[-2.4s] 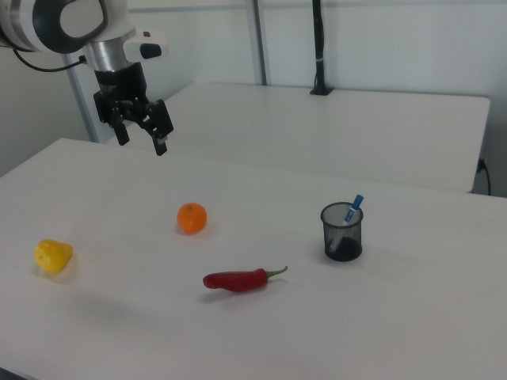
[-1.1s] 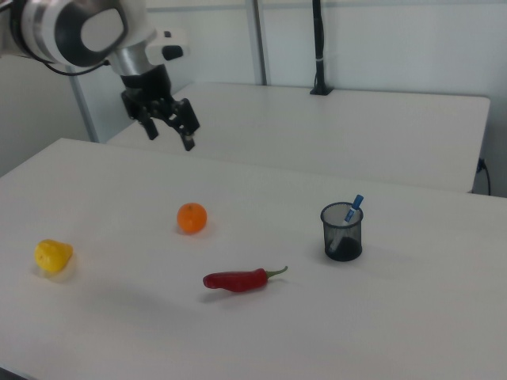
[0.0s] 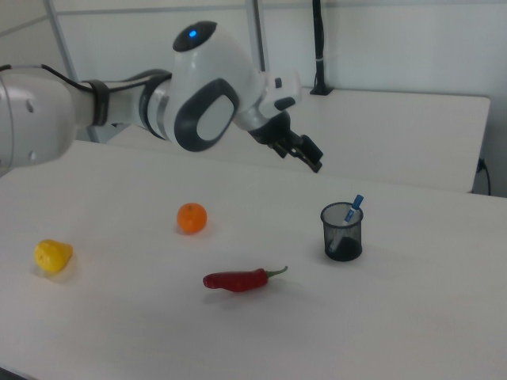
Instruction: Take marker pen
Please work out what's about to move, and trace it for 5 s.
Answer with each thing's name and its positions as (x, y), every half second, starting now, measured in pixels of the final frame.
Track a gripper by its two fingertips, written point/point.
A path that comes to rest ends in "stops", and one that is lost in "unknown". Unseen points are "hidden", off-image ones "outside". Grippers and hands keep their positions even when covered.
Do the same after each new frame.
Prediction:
blue and white marker pen: (346, 223) (346, 223) (346, 223) (346, 223) (346, 223) (346, 223) (346, 223) (348, 221) (348, 210) (347, 182) (346, 155)
gripper: (316, 167)/(286, 155) (340, 181)/(313, 169) (357, 188)/(332, 176) (363, 192)/(342, 181) (374, 201)/(353, 190) (375, 206)/(354, 194) (371, 207)/(359, 200) (367, 204)/(362, 201) (368, 190)/(363, 187) (370, 170)/(365, 167) (370, 131)/(364, 128)

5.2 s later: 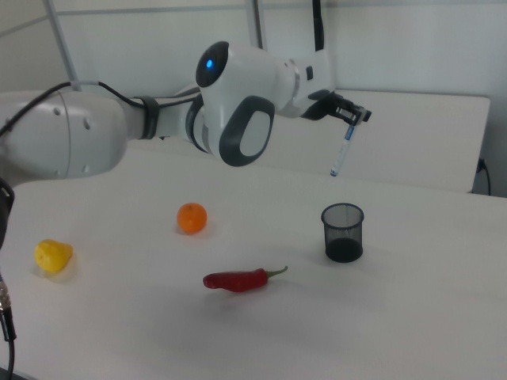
blue and white marker pen: (345, 145) (286, 142) (218, 161) (150, 192) (135, 226) (135, 245) (139, 259) (143, 273) stops
gripper: (366, 116)/(360, 113) (317, 109)/(312, 105) (240, 142)/(235, 139) (178, 178)/(173, 175) (159, 212)/(154, 209) (162, 242)/(157, 240) (166, 255)/(161, 252) (170, 256)/(160, 252) (176, 256)/(153, 246) (178, 238)/(151, 228) (174, 193)/(145, 182)

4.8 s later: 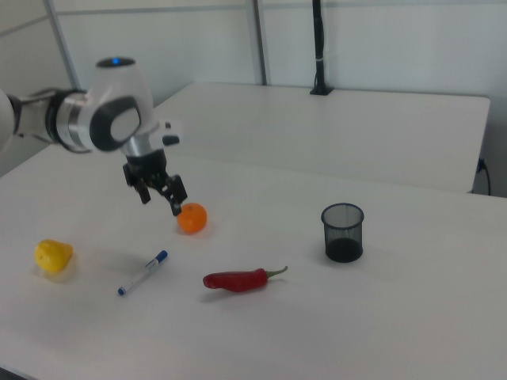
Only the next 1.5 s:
gripper: (177, 213)/(149, 202) (163, 176)/(135, 165) (149, 151)/(119, 140) (159, 144)/(127, 135)

